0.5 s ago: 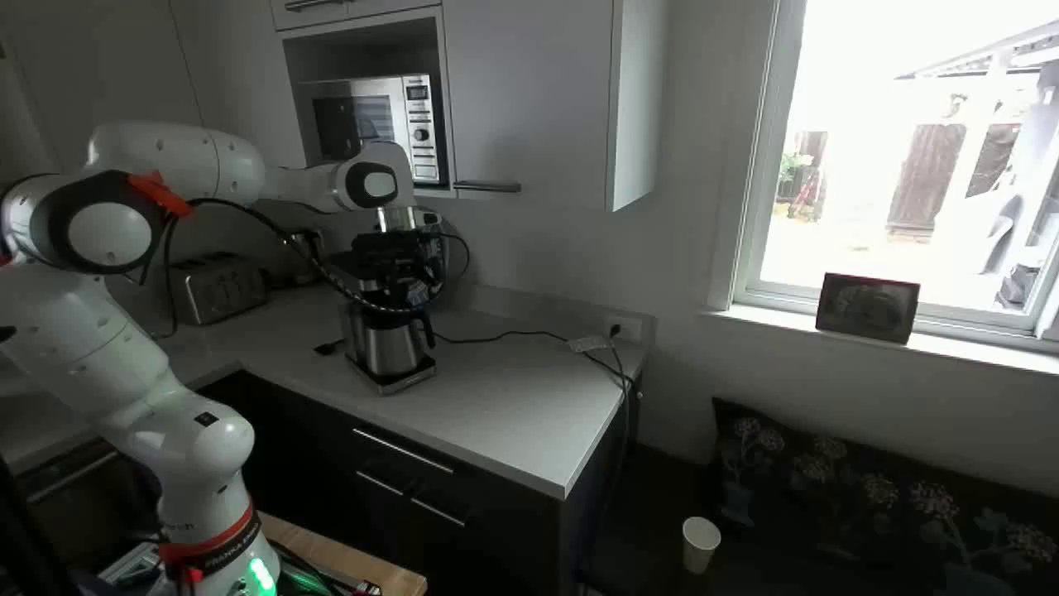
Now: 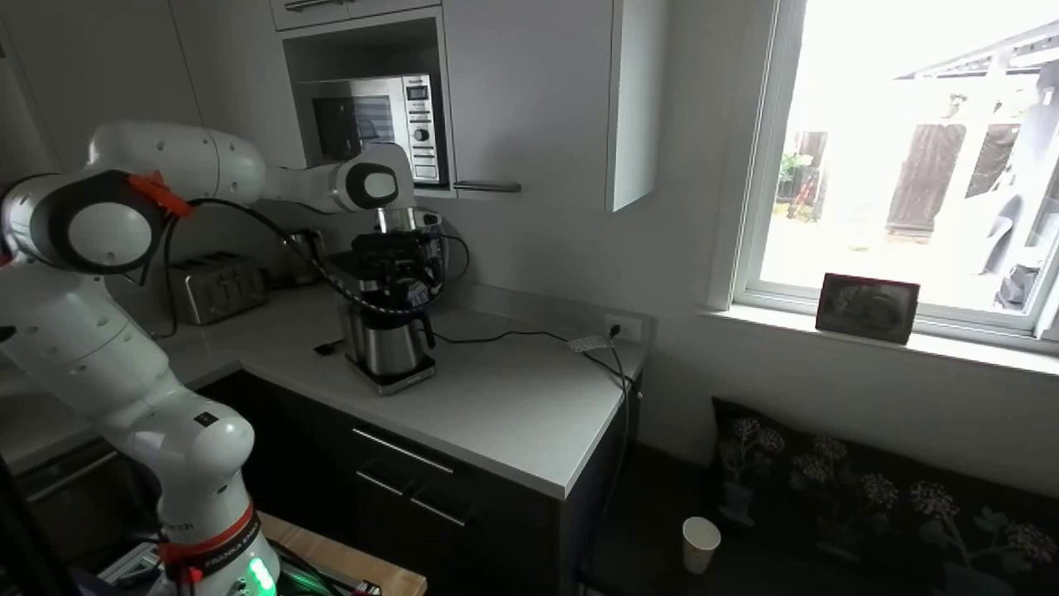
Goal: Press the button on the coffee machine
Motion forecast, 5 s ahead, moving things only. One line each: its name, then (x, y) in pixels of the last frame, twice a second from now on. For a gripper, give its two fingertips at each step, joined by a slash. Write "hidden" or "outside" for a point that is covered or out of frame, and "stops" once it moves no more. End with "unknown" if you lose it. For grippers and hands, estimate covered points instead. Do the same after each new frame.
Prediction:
gripper: (433, 304)/(399, 306) (433, 353)/(402, 345) (423, 392)/(402, 371) (423, 392)/(403, 371) (418, 408)/(411, 382) (412, 404)/(418, 377) (413, 393)/(424, 375) (419, 385)/(422, 382) stops

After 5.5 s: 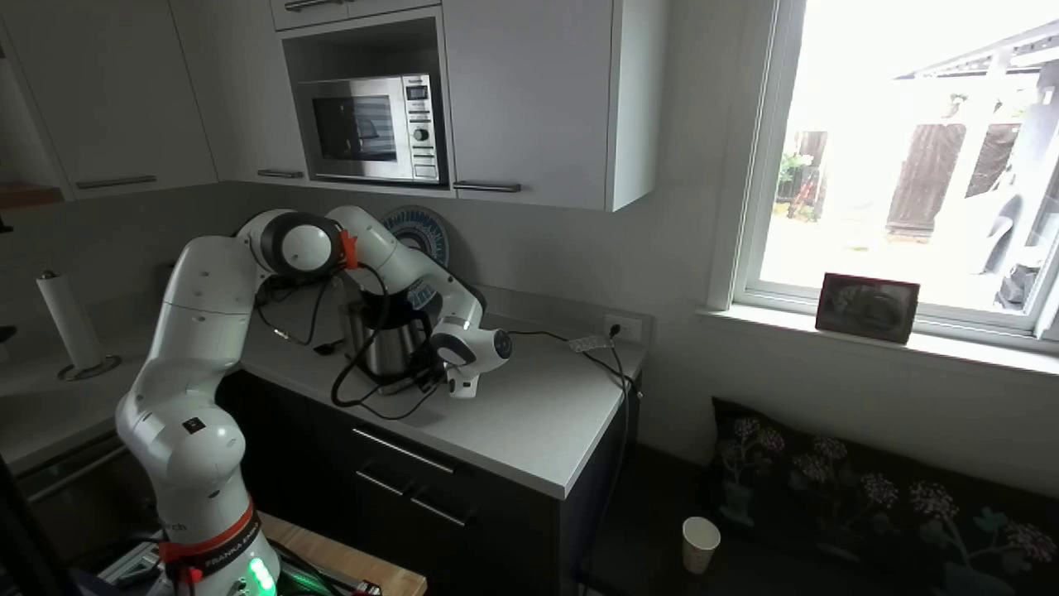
gripper: (418, 384)/(418, 384) (418, 384)/(418, 384) (417, 384)/(418, 384) (418, 384)/(418, 384) (418, 384)/(418, 384) (419, 386)/(420, 385) (425, 395)/(431, 385) (434, 394)/(441, 370) (450, 385)/(447, 362) (459, 362)/(448, 342) (462, 341)/(443, 327)

